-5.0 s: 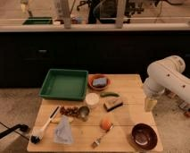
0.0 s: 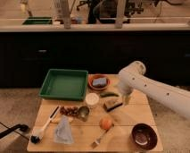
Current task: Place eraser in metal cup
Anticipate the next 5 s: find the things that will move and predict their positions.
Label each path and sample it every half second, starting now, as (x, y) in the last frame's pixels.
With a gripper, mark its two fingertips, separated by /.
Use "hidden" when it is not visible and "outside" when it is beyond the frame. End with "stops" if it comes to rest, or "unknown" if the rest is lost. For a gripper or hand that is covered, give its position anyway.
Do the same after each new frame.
robot's right gripper: (125, 104)/(114, 87) (122, 103)/(111, 87) (121, 103)/(111, 88) (120, 102)/(109, 87) (118, 100)/(108, 86) (118, 100)/(107, 86) (119, 101)/(108, 87) (121, 103)/(110, 89) (123, 107)/(112, 93) (121, 109)/(110, 95) (118, 106)/(112, 98)

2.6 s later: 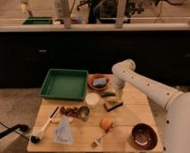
wooden board eraser: (113, 105) (113, 105) (113, 105) (113, 105) (113, 105) (113, 105) (111, 105) (110, 106) (109, 107) (107, 107) (106, 108)
robot's right gripper: (118, 100)/(107, 86) (119, 101)/(108, 87) (122, 103)/(111, 89) (123, 107)/(112, 93) (121, 109)/(110, 95) (117, 105)/(112, 99) (116, 102)/(115, 101) (117, 102)/(116, 101) (117, 101)/(116, 99) (118, 102)/(115, 98) (117, 101)/(113, 98)

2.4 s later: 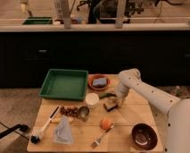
wooden board eraser: (113, 105) (112, 105) (110, 106) (109, 107) (108, 107) (106, 108) (105, 108) (103, 109) (102, 110) (101, 110) (99, 111)
robot's right gripper: (118, 106)/(112, 98) (116, 102)/(115, 101) (116, 102)/(115, 101) (117, 101)/(116, 99) (118, 101)/(115, 98) (117, 101)/(114, 98) (116, 101)/(111, 98) (112, 100)/(110, 99) (108, 100)/(107, 99) (104, 101)/(103, 100) (99, 102)/(97, 101)

